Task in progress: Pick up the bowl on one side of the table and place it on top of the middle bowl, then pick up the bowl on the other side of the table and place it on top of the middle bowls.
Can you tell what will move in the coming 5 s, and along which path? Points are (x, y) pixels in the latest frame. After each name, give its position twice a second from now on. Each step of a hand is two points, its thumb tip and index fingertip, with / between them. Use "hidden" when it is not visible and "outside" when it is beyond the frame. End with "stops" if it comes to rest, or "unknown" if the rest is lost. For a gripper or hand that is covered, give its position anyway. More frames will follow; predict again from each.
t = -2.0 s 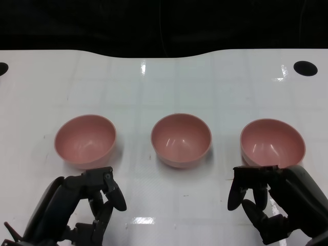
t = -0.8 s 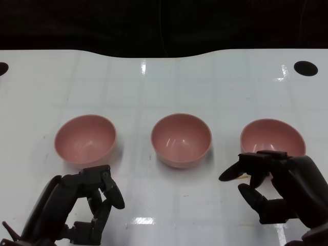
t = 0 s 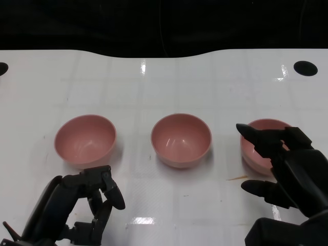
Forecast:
pink bowl: (273, 147) (273, 147) (272, 146) (271, 144) (264, 130) (253, 106) (235, 88) (201, 99) (182, 136) (184, 140) (180, 137)
left robot hand: (110, 200)/(123, 209) (112, 201)/(126, 209) (113, 200)/(127, 209) (114, 199)/(128, 208) (115, 199)/(128, 208) (115, 198)/(129, 207) (116, 198)/(130, 208) (119, 198)/(133, 208) (123, 198)/(137, 208) stops
right robot hand: (241, 185)/(236, 125) (251, 185)/(245, 122) (253, 181)/(246, 136) (254, 177)/(246, 149) (248, 163)/(241, 143) (236, 143)/(233, 126) (218, 127)/(217, 113) (190, 137)/(189, 122) (180, 165)/(171, 148) (179, 172)/(170, 154) (171, 168)/(156, 135)

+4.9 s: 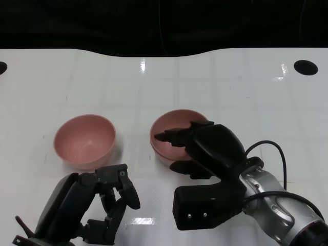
pink bowl: (86, 142) (86, 142) (86, 142) (86, 142) (86, 142) (86, 142) (86, 142) (86, 142) (86, 142) (83, 143) (79, 147)
left robot hand: (124, 198)/(138, 209) (123, 198)/(137, 209) (122, 198)/(136, 209) (118, 197)/(132, 207) (113, 194)/(128, 199) (110, 193)/(119, 163) (107, 193)/(110, 127) (100, 184)/(104, 133) (94, 176)/(98, 140) (89, 173)/(97, 151) (88, 172)/(97, 159)
right robot hand: (170, 167)/(154, 136) (177, 175)/(162, 129) (185, 182)/(170, 122) (210, 196)/(195, 141) (234, 186)/(215, 171) (243, 187)/(228, 186) (253, 189)/(240, 202) stops

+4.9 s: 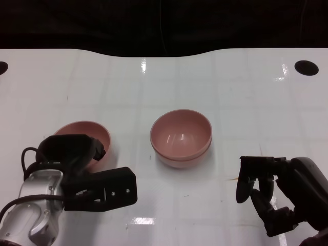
pink bowl: (80, 148) (77, 142) (94, 120) (110, 98) (129, 96) (150, 109) (170, 122) (174, 127) (177, 130) stops
left robot hand: (87, 173)/(97, 160) (92, 168)/(93, 154) (107, 150)/(106, 134) (121, 132)/(119, 114) (136, 131)/(136, 113) (152, 140)/(156, 125) (167, 150)/(175, 137) (174, 157)/(189, 129) (181, 164)/(200, 120) (176, 166)/(193, 113) (147, 171)/(167, 141)
right robot hand: (252, 190)/(239, 203) (252, 190)/(239, 203) (251, 190)/(239, 203) (251, 190)/(238, 203) (249, 191)/(236, 204) (246, 191)/(233, 205) (243, 192)/(230, 206) stops

